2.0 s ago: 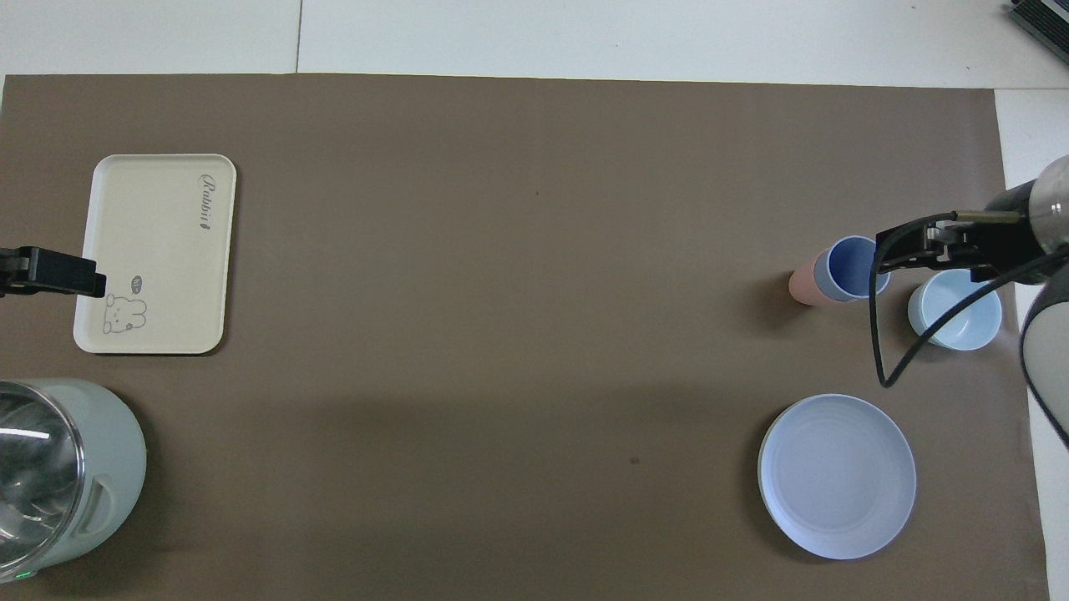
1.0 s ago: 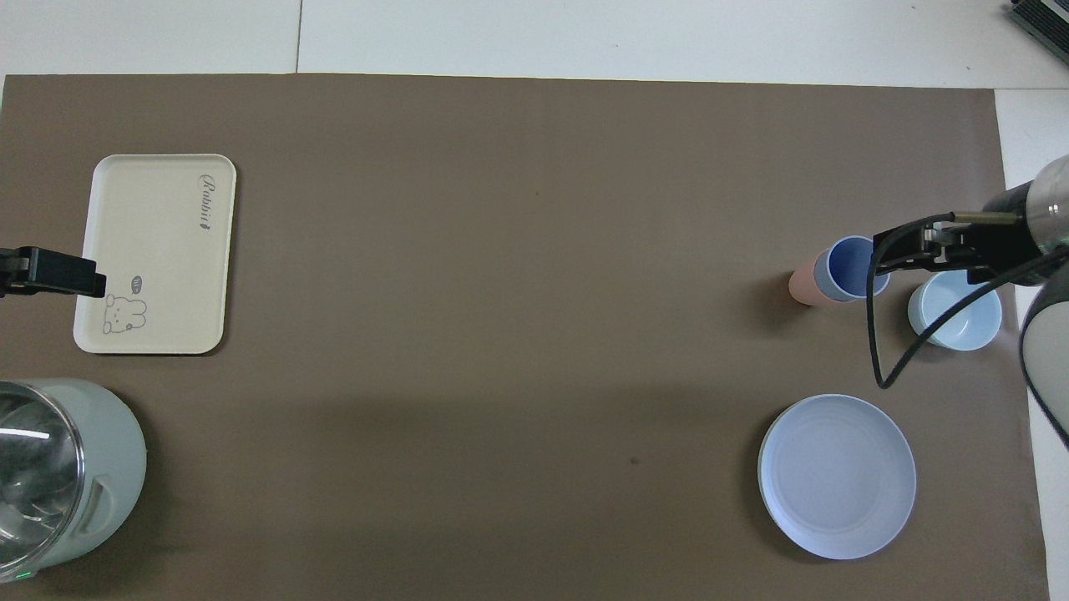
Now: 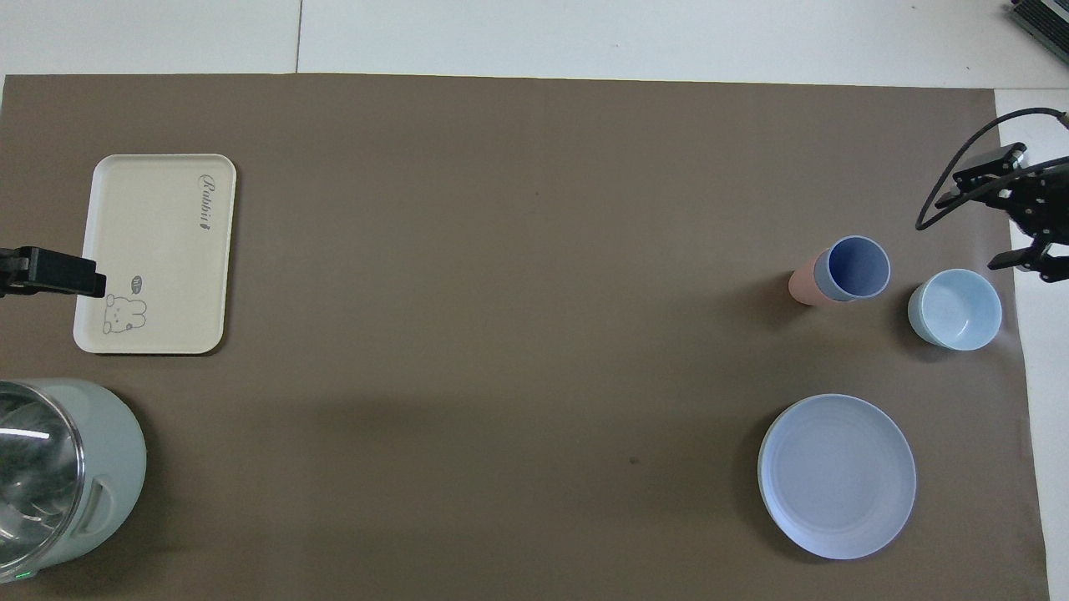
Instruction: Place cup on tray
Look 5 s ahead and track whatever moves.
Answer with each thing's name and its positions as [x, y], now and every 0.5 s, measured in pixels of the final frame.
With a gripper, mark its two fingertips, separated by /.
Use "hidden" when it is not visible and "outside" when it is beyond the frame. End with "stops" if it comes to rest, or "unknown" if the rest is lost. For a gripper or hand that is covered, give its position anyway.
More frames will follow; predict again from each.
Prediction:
blue cup: [845, 270] [845, 270] [845, 270] [845, 270] [830, 269] [706, 273] [582, 266] [540, 263] stops
pink cup: [825, 277] [825, 277] [825, 277] [825, 277] [810, 276] [700, 282] hidden hidden hidden hidden hidden
robot's left gripper: [95, 286]/[1, 288] [95, 286]/[1, 288] [95, 286]/[1, 288] [95, 286]/[1, 288] [95, 286]/[1, 288] [97, 284]/[3, 285] [279, 249]/[192, 279] [445, 232]/[385, 268] [499, 238]/[447, 270] [533, 271]/[483, 296] [505, 274]/[501, 276]
robot's right gripper: [989, 259]/[942, 202] [927, 261]/[900, 202] [876, 295]/[856, 240] [839, 303]/[824, 248] [812, 300]/[802, 252] [695, 311]/[677, 259] [576, 303]/[571, 247] [545, 302]/[544, 246] stops

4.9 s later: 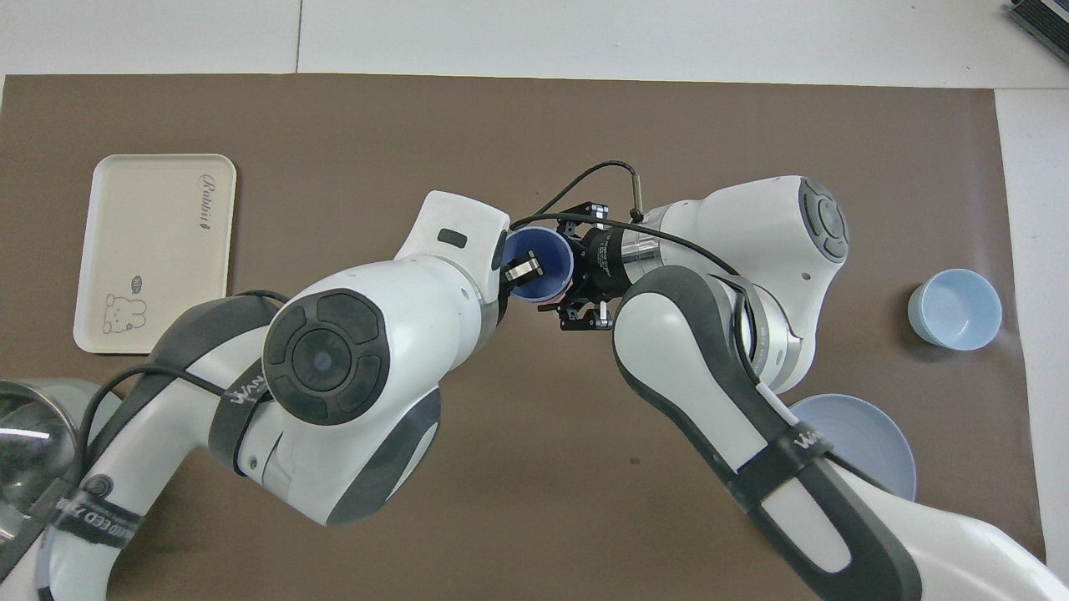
blue cup: [534, 264] [536, 258] [437, 255] [192, 240] [101, 238] [132, 241] stops
pink cup: hidden [548, 264] [611, 256] [736, 263] [793, 269] [792, 265] stops
robot's left gripper: [509, 273]/[499, 278] [504, 268]/[501, 269] [407, 262]/[404, 264] [72, 217]/[68, 219] [68, 242]/[65, 243] [103, 238]/[85, 242] [69, 216]/outside [136, 235]/[50, 227] [82, 270]/outside [99, 276]/[6, 266] [100, 288]/[7, 280]
robot's right gripper: [544, 304]/[542, 247] [550, 298]/[549, 242] [609, 282]/[609, 227] [757, 285]/[752, 233] [779, 298]/[774, 251] [785, 292]/[782, 244] [824, 281]/[818, 219] [902, 286]/[859, 238] [932, 271]/[857, 255] [961, 249]/[869, 245] [981, 243]/[891, 232]

